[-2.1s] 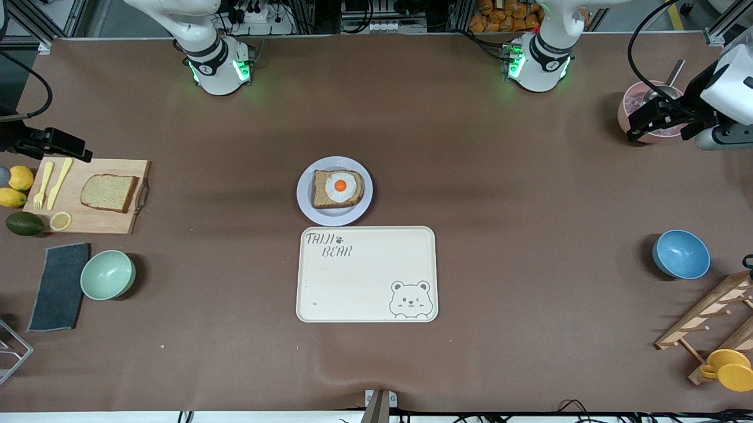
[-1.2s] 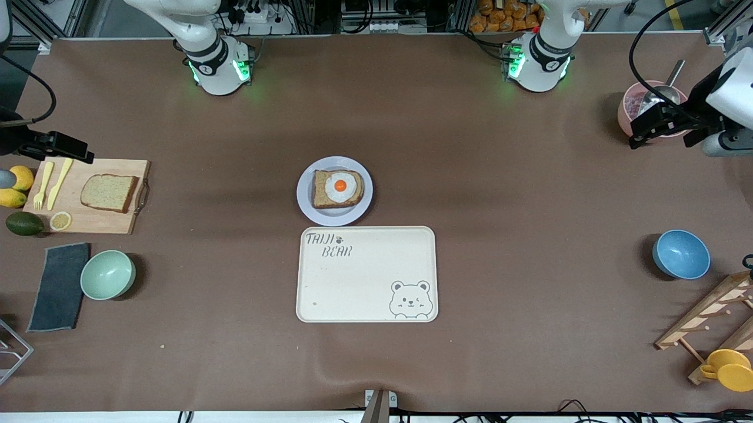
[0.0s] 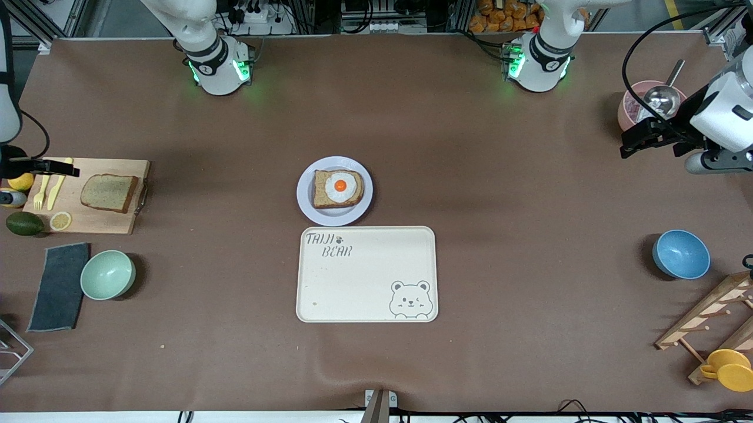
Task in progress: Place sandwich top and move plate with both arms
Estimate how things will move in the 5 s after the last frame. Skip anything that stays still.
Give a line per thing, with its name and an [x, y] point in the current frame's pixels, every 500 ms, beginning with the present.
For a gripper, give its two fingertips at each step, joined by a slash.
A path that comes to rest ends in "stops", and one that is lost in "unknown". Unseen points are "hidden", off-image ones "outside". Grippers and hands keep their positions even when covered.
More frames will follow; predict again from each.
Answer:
robot's right gripper: [44, 171]/[76, 173] [51, 172]/[85, 172] [65, 169]/[95, 170] [65, 181]/[93, 183] [70, 184]/[95, 188] [74, 184]/[98, 186] [85, 186]/[97, 187] [88, 186]/[93, 187] [86, 185]/[90, 185] [84, 188]/[87, 188] [77, 189]/[80, 189]

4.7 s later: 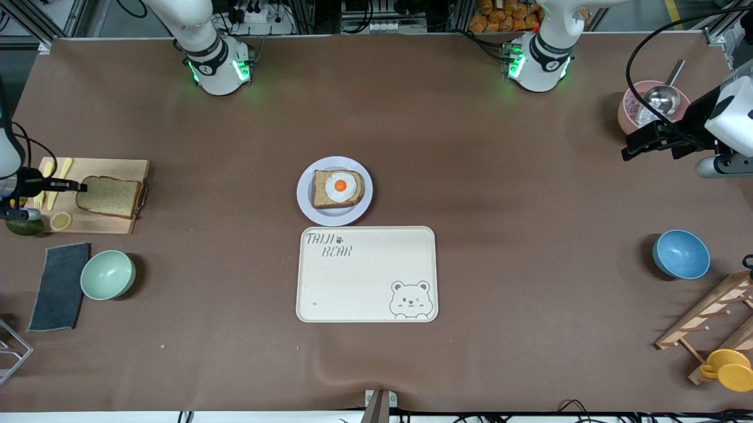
plain bread slice: [109, 197] [106, 188] [106, 181] [143, 187] [227, 203] [274, 196] [308, 185] [322, 181] [329, 180] stops
robot's right gripper: [82, 188]/[85, 188] [78, 187]/[81, 187] [70, 168]/[72, 168] [106, 182]/[108, 181] [200, 200]/[202, 199] [251, 188]/[253, 188] [285, 178]/[287, 177] [300, 174]/[302, 174] [306, 173]/[308, 172] [307, 176]/[309, 175] [306, 179]/[311, 177]

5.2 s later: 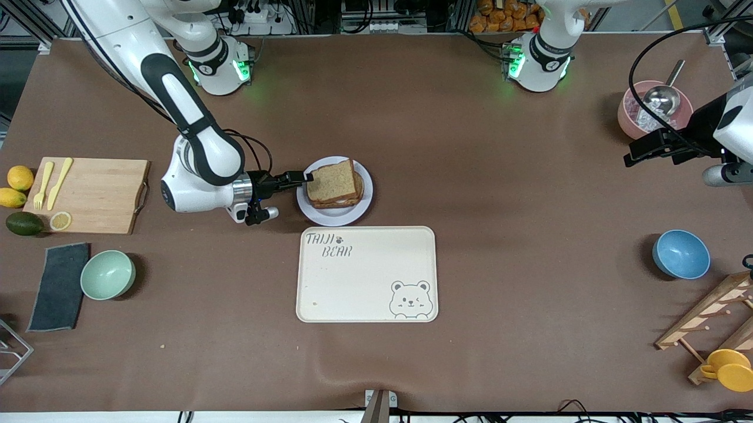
robot's left gripper: [627, 163]/[671, 160] [627, 163]/[671, 161] [609, 172]/[652, 172] [592, 188]/[621, 189] [502, 200]/[525, 202] [456, 196]/[475, 195] [426, 201]/[441, 201] [412, 191]/[424, 198] [395, 187]/[402, 192] [387, 188]/[392, 194] [375, 191]/[379, 195]
robot's right gripper: [303, 181]/[313, 176] [294, 185]/[310, 177] [262, 193]/[279, 185] [192, 207]/[216, 195] [115, 186]/[152, 181] [48, 167]/[94, 168] [33, 150]/[79, 152] [31, 150]/[77, 152] [27, 147]/[72, 150] [21, 145]/[67, 147] [9, 155]/[58, 154]

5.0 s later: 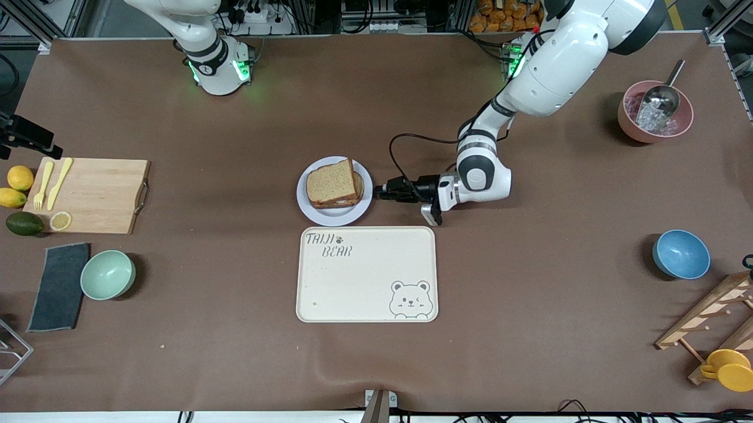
robot's left gripper: [375, 190]/[379, 195] [368, 192]/[372, 196] [367, 192]/[370, 195] [366, 192]/[368, 195] [365, 193]/[367, 196] [365, 194]/[367, 195] [365, 194]/[365, 195] [365, 196]/[365, 197] [365, 196]/[365, 197] [361, 187]/[361, 187] [364, 193]/[364, 194]
robot's right gripper: [10, 155]/[59, 155] [1, 156]/[51, 152] outside/[49, 152] outside/[43, 153] outside/[37, 153] outside/[28, 154] outside/[31, 155] outside/[34, 156] [7, 152]/[50, 155] [42, 143]/[88, 146] [49, 133]/[94, 135]

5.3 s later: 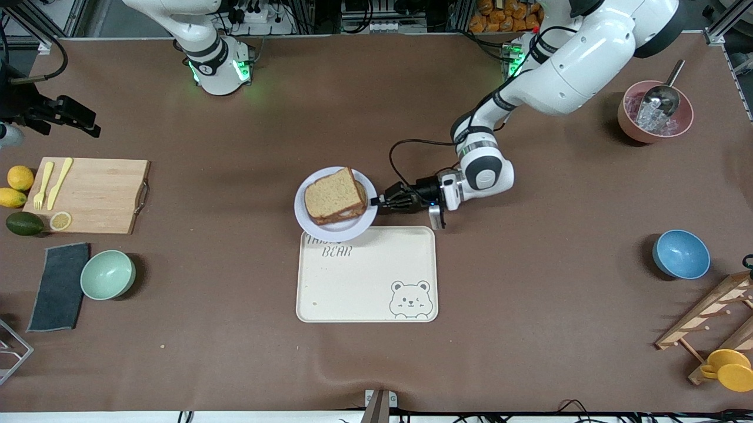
plain bread slice: [333, 195] [360, 228] [372, 240] [382, 251] [391, 260] stops
round white plate: [335, 204] [364, 236] [375, 248] [385, 258] [393, 267] stops
bread slice with fried egg: [338, 202] [366, 234] [377, 245] [387, 255] [396, 263] stops
robot's left gripper: [371, 203]/[372, 204] [401, 231]/[401, 232] [421, 252]/[422, 253] [426, 256]/[427, 257] [428, 257]/[429, 257] [429, 257]/[432, 258] [430, 256]/[433, 257] [431, 252]/[434, 254] [438, 249]/[441, 251] [443, 250]/[446, 251] [449, 248]/[452, 249]
robot's right gripper: [51, 131]/[97, 133] [34, 140]/[83, 141] [26, 153]/[76, 155] [26, 151]/[74, 155] [28, 148]/[76, 152] stops

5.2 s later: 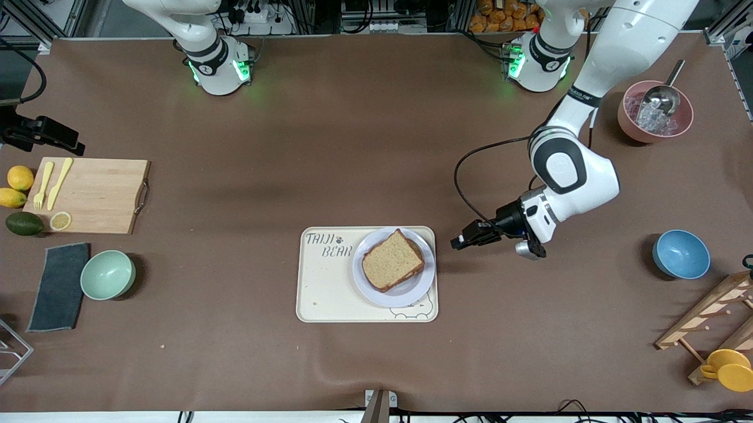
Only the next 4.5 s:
robot's left gripper: [452, 246]/[456, 247] [475, 251]/[482, 253] [509, 245]/[518, 248] [558, 221]/[569, 226] [593, 201]/[610, 208] [635, 206]/[658, 212] [643, 184]/[695, 192] [637, 187]/[687, 189] [635, 180]/[687, 182] [621, 163]/[673, 165]

